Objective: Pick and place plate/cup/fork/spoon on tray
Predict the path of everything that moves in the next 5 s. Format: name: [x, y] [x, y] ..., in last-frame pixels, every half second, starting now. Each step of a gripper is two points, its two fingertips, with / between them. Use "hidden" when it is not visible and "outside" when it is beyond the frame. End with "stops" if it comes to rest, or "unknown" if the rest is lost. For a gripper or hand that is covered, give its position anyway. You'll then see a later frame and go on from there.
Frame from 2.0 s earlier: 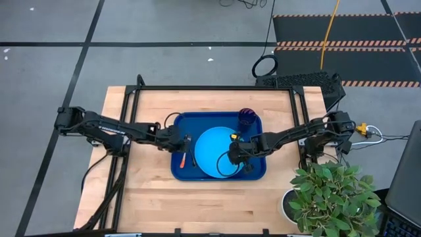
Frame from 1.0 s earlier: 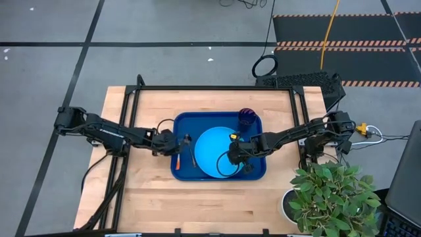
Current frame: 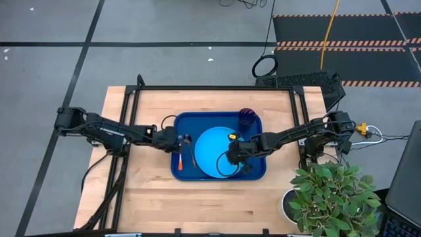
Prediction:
robot's left gripper: [182, 149]/[183, 150] [191, 134]/[192, 135] [178, 108]/[178, 110] [175, 110]/[176, 112] [160, 104]/[161, 106] [166, 98]/[167, 99] [174, 102]/[175, 103] [176, 109]/[177, 111] [175, 114]/[175, 115] [180, 119]/[180, 120] [183, 129]/[183, 130]
robot's right gripper: [230, 155]/[229, 153] [214, 138]/[214, 135] [199, 128]/[199, 120] [188, 136]/[187, 130] [189, 130]/[188, 124] [189, 133]/[188, 127] [188, 136]/[187, 130] [188, 140]/[187, 134] [192, 137]/[191, 131] [199, 125]/[199, 119] [209, 113]/[210, 106]

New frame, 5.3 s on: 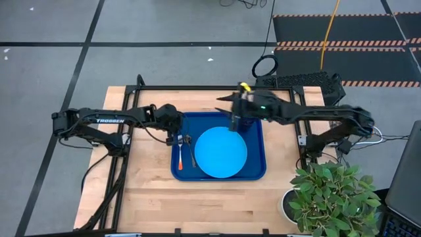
robot's left gripper: [182, 127]/[182, 129] [184, 137]/[184, 138] [186, 136]/[186, 137] [185, 135]/[185, 137] [187, 134]/[187, 136] [187, 134]/[187, 136] [189, 134]/[189, 136] [192, 123]/[192, 124] [180, 125]/[180, 128] [181, 128]/[182, 133] [179, 132]/[180, 135]
robot's right gripper: [215, 107]/[217, 99] [228, 104]/[230, 96] [227, 109]/[229, 101] stops

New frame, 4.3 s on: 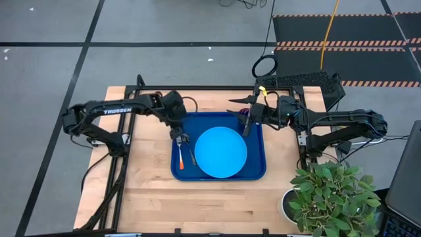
robot's left gripper: [183, 125]/[184, 130] [179, 131]/[180, 134] [183, 130]/[184, 133] [182, 132]/[183, 136] [183, 133]/[184, 137] [184, 132]/[185, 135] [185, 132]/[185, 135] [185, 131]/[185, 135] [186, 133]/[186, 135] [187, 133]/[187, 133] [188, 130]/[188, 130]

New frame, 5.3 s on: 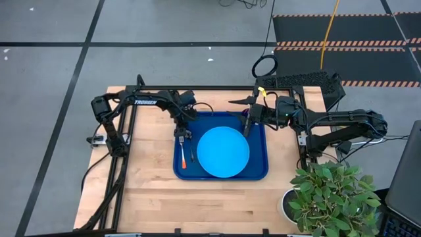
robot's left gripper: [188, 129]/[188, 129] [191, 132]/[191, 132] [191, 131]/[191, 131] [192, 130]/[192, 131] [191, 131]/[191, 132] [192, 130]/[192, 132] [192, 132]/[191, 133] [191, 131]/[190, 133] [192, 129]/[192, 131] [185, 129]/[185, 132] [181, 131]/[180, 134]

